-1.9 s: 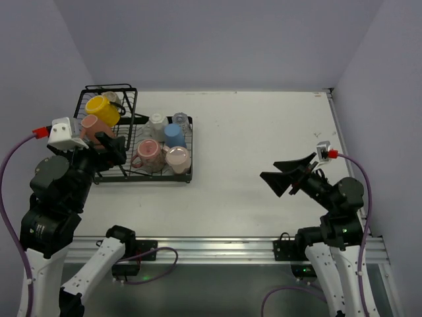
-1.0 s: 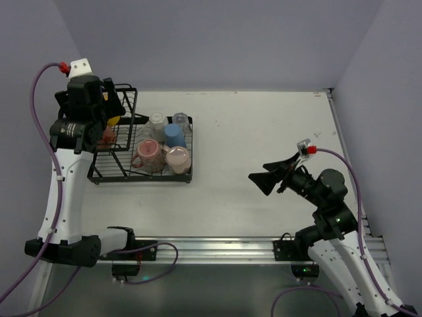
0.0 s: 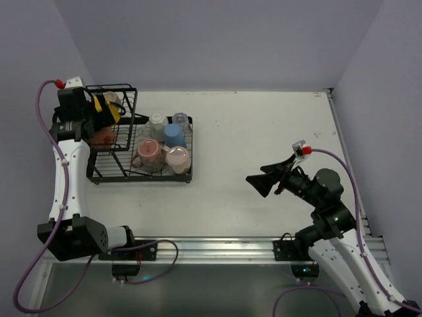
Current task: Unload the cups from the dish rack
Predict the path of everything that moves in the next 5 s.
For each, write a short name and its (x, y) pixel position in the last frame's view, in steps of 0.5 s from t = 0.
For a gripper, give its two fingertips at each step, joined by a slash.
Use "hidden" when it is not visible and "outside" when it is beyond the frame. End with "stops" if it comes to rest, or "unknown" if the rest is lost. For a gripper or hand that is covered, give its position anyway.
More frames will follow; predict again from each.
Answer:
salmon patterned mug: (98, 131) (99, 133) (99, 130) (96, 125) (98, 121) (106, 114) (132, 116) (154, 125) (176, 141) (245, 129) (250, 126)
robot's left gripper: (84, 128)/(109, 119) (87, 126)/(104, 120) (86, 122)/(103, 115) (79, 116)/(97, 109) (78, 113)/(97, 105) (87, 105)/(104, 97) (115, 102)/(128, 98) (142, 114)/(149, 113) (142, 116)/(154, 118) (144, 138)/(165, 149) (133, 150)/(158, 158)
robot's right gripper: (247, 176)/(260, 168) (247, 175)/(260, 167) (240, 174)/(252, 166) (219, 170)/(230, 161) (189, 161)/(198, 152) (165, 149)/(173, 141) (152, 139)/(161, 132) (152, 133)/(159, 128) (165, 144)/(165, 144) (241, 125)/(243, 125) (237, 123)/(239, 123)

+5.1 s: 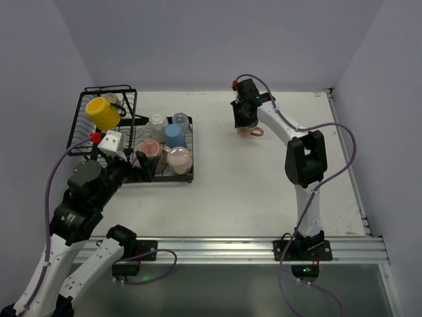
yellow mug with black handle: (104, 112) (104, 112) (104, 112) (104, 112) (104, 112) (104, 112) (105, 111) (105, 112) (135, 119) (167, 127) (177, 130)
robot's left gripper: (134, 150)/(159, 156) (124, 137)/(151, 136) (88, 119)/(115, 106) (85, 118)/(106, 102) (89, 116)/(108, 100) (91, 114)/(107, 100) (90, 112)/(107, 98) (88, 115)/(106, 100) (123, 110)/(136, 104) (154, 120)/(161, 124) (161, 127)/(167, 133)
robot's right gripper: (237, 126)/(239, 126) (233, 129)/(246, 127) (231, 114)/(252, 111) (223, 124)/(242, 118) (216, 128)/(234, 122) (215, 129)/(233, 122) (210, 125)/(228, 119) (191, 125)/(204, 122) (191, 127)/(198, 127) (181, 132)/(183, 132) (176, 134)/(176, 134)

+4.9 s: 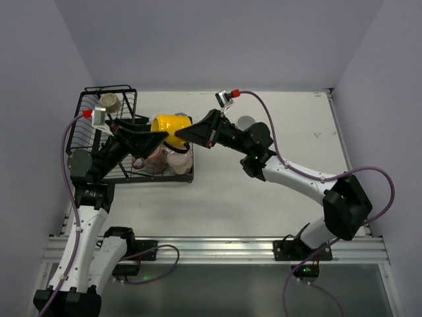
yellow mug with black handle: (171, 131) (214, 126) (292, 113) (284, 125) (275, 130) stops
small speckled beige cup: (110, 102) (110, 102) (110, 102) (110, 102) (110, 102) (110, 102) hidden hidden hidden hidden (140, 111)
robot's left gripper: (161, 126)/(167, 131) (136, 120)/(155, 127) (125, 136)/(149, 139) (127, 135)/(151, 136) (120, 124)/(145, 122) (104, 105)/(131, 96) (100, 108)/(121, 97) (102, 108)/(121, 98) (102, 105)/(117, 98) (99, 104)/(114, 95) (128, 109)/(139, 103)
robot's right gripper: (176, 134)/(175, 133) (204, 128)/(204, 129) (284, 107)/(284, 107) (275, 130)/(276, 130) (266, 126)/(270, 126) (268, 115)/(281, 118) (268, 121)/(278, 123) (260, 121)/(270, 122) (257, 122)/(267, 123) (237, 121)/(251, 121) (219, 142)/(222, 137)

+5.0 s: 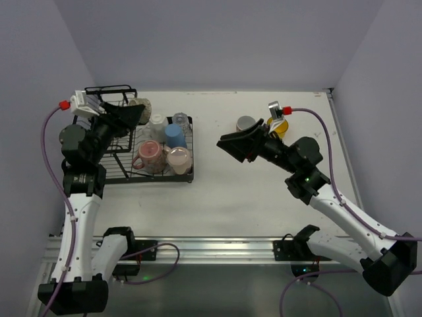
small speckled beige cup: (140, 111) (178, 131) (194, 140) (203, 140) (247, 144) (293, 158) (299, 157) (300, 157) hidden hidden hidden
tall pale pink mug: (178, 160) (178, 160) (178, 160) (178, 160) (178, 160) (178, 160) (178, 160) (178, 160) (178, 160) (178, 160) (180, 146)
robot's left gripper: (133, 111)/(143, 105) (180, 131)/(182, 131) (194, 137)/(195, 139) (194, 138)/(196, 142) (175, 137)/(189, 143) (174, 149)/(193, 150) (171, 152)/(193, 154) (166, 162)/(189, 163) (168, 161)/(191, 162) (170, 155)/(190, 155) (165, 139)/(187, 139)
robot's right gripper: (218, 142)/(221, 137) (200, 147)/(202, 143) (196, 142)/(196, 139) (199, 139)/(199, 139) (237, 132)/(237, 132) (288, 155)/(289, 155) (293, 151)/(294, 151) (287, 137)/(306, 147) (264, 143)/(284, 148) (252, 145)/(272, 148) (237, 145)/(252, 145)

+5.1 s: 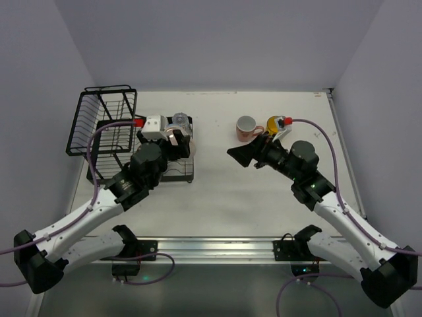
tall pale pink mug: (181, 142) (203, 147) (213, 149) (213, 145) (218, 138) (218, 131) (220, 134) stops
blue tumbler: hidden (175, 140) (175, 140) (175, 140) (175, 140) (175, 140) (175, 140) (175, 140) (176, 139) (178, 135) (191, 139)
robot's left gripper: (166, 136)/(188, 135) (186, 137)/(201, 137) (200, 142)/(208, 143) (183, 136)/(198, 136) (148, 152)/(171, 151) (157, 156)/(181, 156) (160, 150)/(185, 149) (158, 133)/(182, 130) (167, 131)/(184, 130) (161, 122)/(178, 120) (175, 133)/(185, 132)
robot's right gripper: (228, 150)/(240, 149) (217, 161)/(223, 158) (217, 154)/(217, 152) (210, 144)/(210, 144) (209, 138)/(211, 137) (207, 137)/(209, 136) (208, 135)/(217, 130) (211, 113)/(230, 105) (225, 137)/(241, 130) (217, 150)/(230, 145) (212, 151)/(219, 148)

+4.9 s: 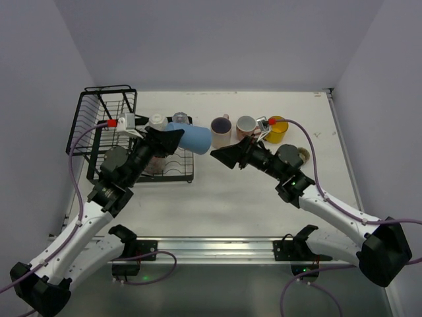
blue tumbler: (189, 138) (206, 144) (246, 142) (275, 156) stops
clear drinking glass: (181, 124) (181, 124) (181, 124) (181, 124) (181, 124) hidden hidden hidden (180, 108) (197, 124) (216, 139)
robot's left gripper: (171, 131)/(182, 129) (191, 139)/(196, 139) (172, 139)/(190, 139) (167, 146)/(189, 146) (172, 135)/(195, 135) (172, 118)/(195, 116) (172, 118)/(193, 117) (174, 119)/(188, 118) (168, 104)/(184, 101) (185, 119)/(196, 117) (206, 134)/(209, 134)
robot's right gripper: (212, 152)/(219, 149) (213, 148)/(213, 148) (239, 141)/(240, 141) (266, 157)/(267, 157) (264, 157)/(270, 156) (263, 142)/(284, 141) (264, 144)/(283, 143) (265, 140)/(283, 139) (249, 143)/(266, 142) (233, 149)/(242, 146) (218, 150)/(224, 148)

